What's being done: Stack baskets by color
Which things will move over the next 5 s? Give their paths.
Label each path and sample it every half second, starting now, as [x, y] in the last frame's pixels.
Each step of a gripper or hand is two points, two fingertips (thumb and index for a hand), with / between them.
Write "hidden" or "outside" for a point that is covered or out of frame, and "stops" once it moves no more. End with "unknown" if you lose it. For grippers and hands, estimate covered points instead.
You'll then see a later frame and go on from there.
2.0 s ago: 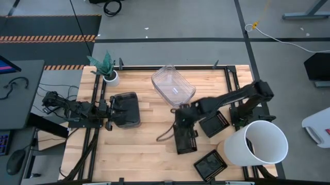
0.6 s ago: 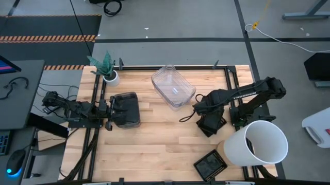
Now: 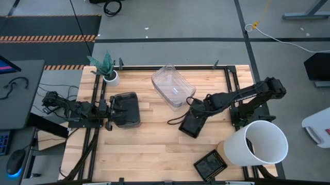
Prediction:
small black basket: [210, 165] [210, 165] [210, 165] [210, 165] [210, 165] [210, 165] [210, 165] [210, 165] [210, 165] [206, 165] [197, 155]
robot's right gripper: [200, 112]/[200, 112] [203, 117]/[203, 117] [202, 121]/[203, 119] [197, 121]/[198, 116] [194, 143]/[192, 138] [198, 157]/[195, 152] [201, 161]/[198, 155] [204, 162]/[200, 156] [206, 158]/[204, 155] [203, 158]/[203, 157] [189, 148]/[189, 148]

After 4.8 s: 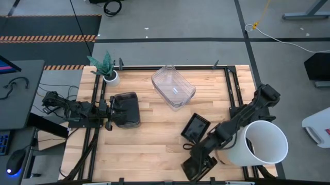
small black basket: [199, 165] [193, 140] [194, 128] [197, 128] [197, 130] stops
robot's right gripper: [194, 157]/[193, 157] [188, 132]/[188, 132] [189, 120]/[189, 119] [192, 120]/[191, 120] [193, 126]/[192, 126] [191, 130]/[187, 127] [187, 129]/[184, 124] [187, 117]/[186, 112] [196, 111]/[196, 106] [201, 109]/[200, 104] [204, 107]/[203, 102]

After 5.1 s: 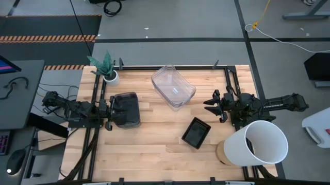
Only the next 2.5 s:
human hand: outside outside outside [2, 176]/[11, 165] [3, 164]/[13, 152] [3, 164]/[13, 153]

